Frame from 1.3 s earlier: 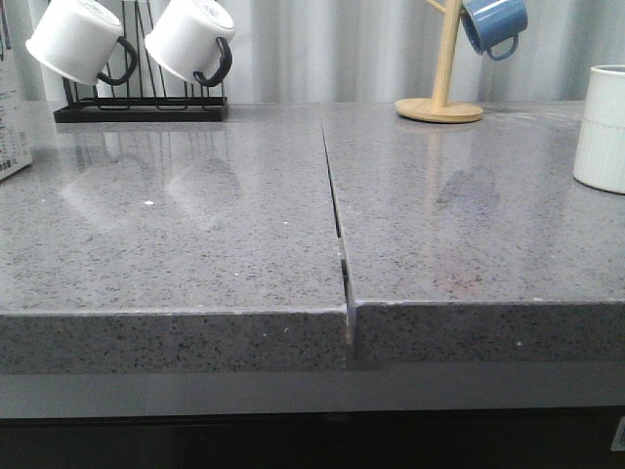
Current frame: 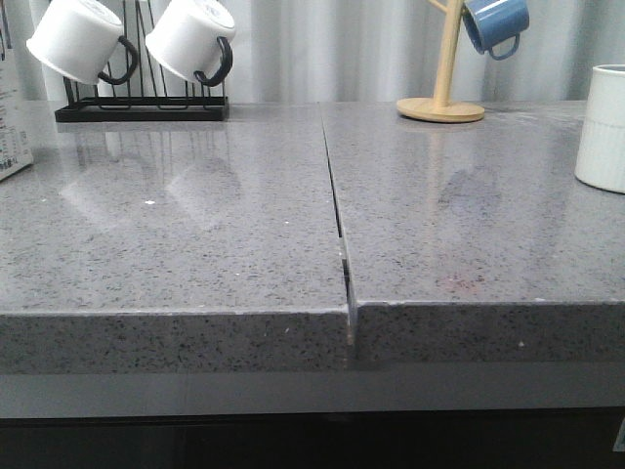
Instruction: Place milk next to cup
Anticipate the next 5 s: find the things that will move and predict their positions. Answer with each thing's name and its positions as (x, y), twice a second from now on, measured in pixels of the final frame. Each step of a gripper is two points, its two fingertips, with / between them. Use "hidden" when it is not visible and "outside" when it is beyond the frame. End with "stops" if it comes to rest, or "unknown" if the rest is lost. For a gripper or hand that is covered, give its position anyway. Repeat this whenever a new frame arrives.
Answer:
white HOME mug: (615, 129) (615, 129) (615, 129) (615, 129) (596, 90) (478, 75) (367, 117) (338, 142) stops
robot's right gripper: outside outside outside outside outside (531, 96)/(536, 96) (391, 144)/(395, 144) (389, 149)/(418, 148) (532, 14)/(533, 15) outside outside

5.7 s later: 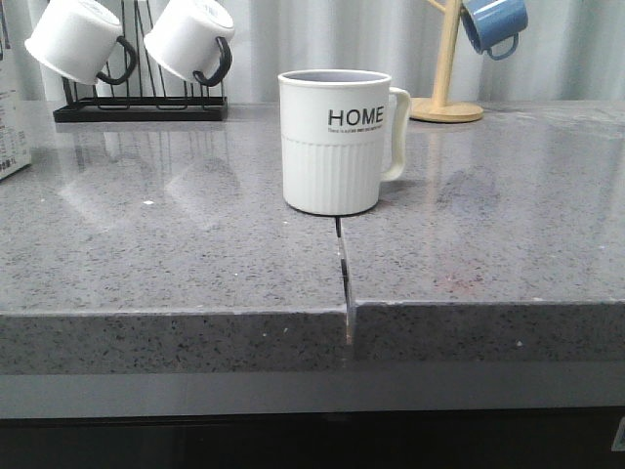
blue and white milk carton: (6, 96) (6, 96) (7, 91) (8, 84) (64, 66) (199, 92) (216, 100) stops
robot's left gripper: outside outside outside outside (65, 2)/outside (224, 44)/(265, 38) (221, 76)/(307, 59) (135, 45)/(226, 25) outside outside outside

